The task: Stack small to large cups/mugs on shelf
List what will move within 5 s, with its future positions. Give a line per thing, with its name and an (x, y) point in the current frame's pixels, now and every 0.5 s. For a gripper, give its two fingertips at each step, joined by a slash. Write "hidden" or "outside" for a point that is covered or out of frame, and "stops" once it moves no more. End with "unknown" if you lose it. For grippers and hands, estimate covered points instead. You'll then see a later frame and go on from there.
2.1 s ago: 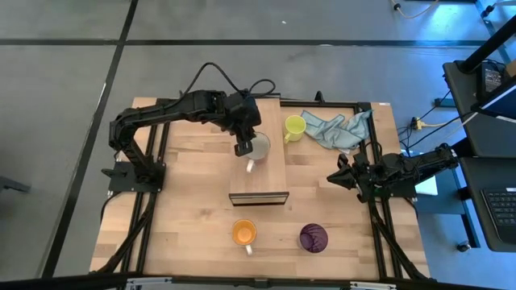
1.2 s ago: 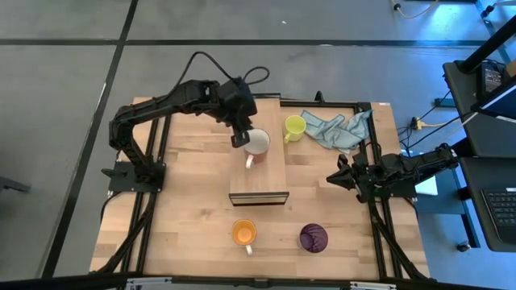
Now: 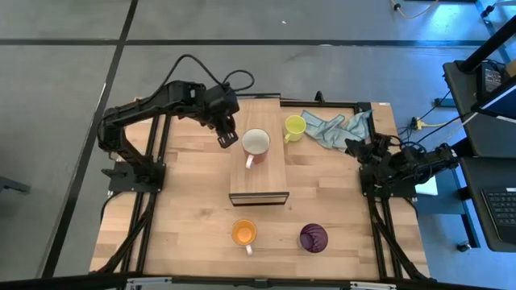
robot's left gripper: (230, 124)/(232, 128) (224, 126)/(227, 130) (229, 136)/(231, 138) (235, 147)/(237, 149) (237, 146)/(239, 149) (240, 149)/(242, 151) (241, 157)/(243, 159) (245, 169)/(246, 171) (258, 175)/(258, 175) (256, 171)/(257, 172) (253, 170)/(254, 171)
robot's right gripper: (347, 140)/(346, 139) (347, 141)/(346, 140) (307, 142)/(308, 142) (285, 135)/(285, 135) (272, 138)/(272, 138) (269, 134)/(270, 134) (270, 133)/(270, 133) (273, 124)/(273, 124) (274, 121)/(274, 121) (270, 125)/(270, 125) (268, 130)/(269, 130)

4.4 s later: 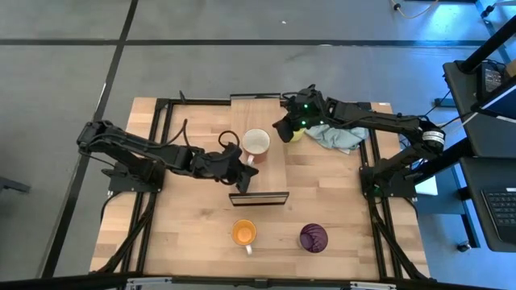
robot's left gripper: (258, 171)/(258, 172) (254, 171)/(254, 171) (252, 170)/(252, 171) (253, 173)/(253, 174) (252, 166)/(253, 167) (250, 168)/(250, 169) (251, 173)/(252, 173) (252, 163)/(253, 164) (252, 162)/(252, 162) (251, 162)/(251, 163) (248, 167)/(248, 167)
robot's right gripper: (272, 126)/(272, 126) (269, 127)/(269, 127) (267, 136)/(267, 136) (269, 135)/(269, 135) (267, 127)/(267, 127) (268, 133)/(268, 133) (269, 130)/(270, 130) (270, 121)/(270, 121) (269, 127)/(269, 127) (267, 136)/(267, 136) (268, 140)/(268, 140)

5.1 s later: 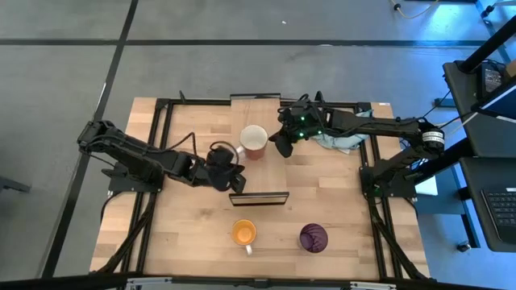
robot's left gripper: (244, 168)/(244, 168) (241, 160)/(241, 160) (238, 154)/(238, 155) (239, 157)/(240, 157) (239, 159)/(240, 160) (239, 159)/(240, 160) (238, 159)/(239, 159) (241, 156)/(241, 157) (242, 167)/(242, 167) (220, 149)/(221, 150) (223, 135)/(223, 135)
robot's right gripper: (268, 139)/(268, 139) (270, 130)/(270, 130) (269, 131)/(269, 131) (270, 122)/(270, 122) (262, 119)/(262, 119) (258, 126)/(258, 126) (257, 136)/(257, 136) (260, 137)/(260, 137) (264, 136)/(264, 136) stops

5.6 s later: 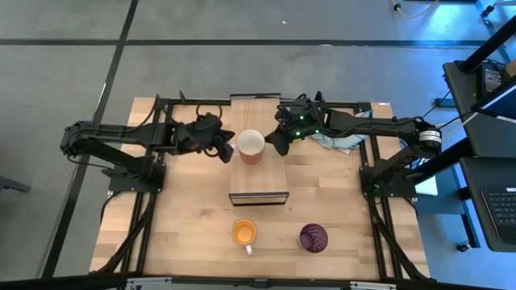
pink mug with white interior: (251, 147) (254, 152) (256, 157) (256, 157) (256, 157) (257, 156) stops
robot's left gripper: (234, 134)/(235, 134) (239, 140)/(239, 140) (244, 147)/(244, 148) (237, 145)/(237, 146) (239, 169)/(239, 170) (249, 170)/(249, 171) (252, 164)/(252, 165) (251, 175)/(251, 176) (246, 181)/(246, 182) (230, 169)/(230, 170) (215, 160)/(216, 161)
robot's right gripper: (262, 141)/(262, 141) (262, 142)/(262, 142) (263, 149)/(263, 149) (273, 136)/(273, 136) (280, 156)/(280, 156) (272, 166)/(272, 166) (269, 164)/(269, 164) (275, 168)/(275, 168) (319, 175)/(320, 173) (328, 210)/(330, 208) (324, 223)/(327, 221)

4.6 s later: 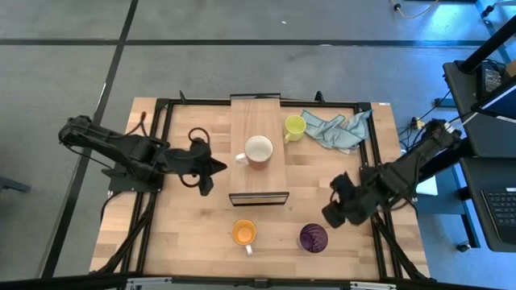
purple plastic cup: (313, 238) (313, 238) (313, 238) (313, 238) (307, 226) (300, 212) (289, 196) (275, 180) (269, 177) stops
robot's left gripper: (227, 167)/(227, 167) (214, 160)/(214, 160) (211, 159)/(212, 159) (212, 156)/(212, 156) stops
robot's right gripper: (328, 215)/(330, 213) (323, 225)/(327, 223) (324, 234)/(330, 231) (324, 238)/(330, 235) (321, 235)/(325, 233) (317, 222)/(317, 222) (305, 187)/(305, 187) (286, 172)/(286, 171) (285, 169)/(285, 169) (280, 172)/(280, 172) (278, 174)/(280, 172)

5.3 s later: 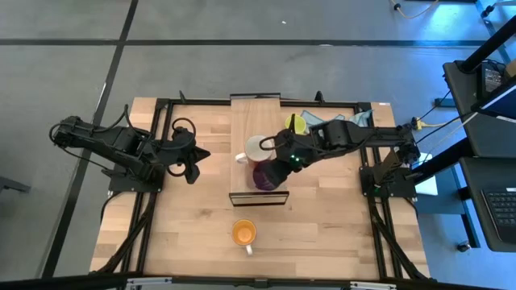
robot's right gripper: (272, 171)/(275, 169) (274, 171)/(277, 170) (271, 171)/(274, 169) (269, 172)/(272, 171) (267, 168)/(272, 165) (287, 150)/(293, 147) (290, 157)/(295, 154) (279, 174)/(284, 170) (274, 174)/(279, 170) (273, 175)/(278, 171) (286, 174)/(291, 169)

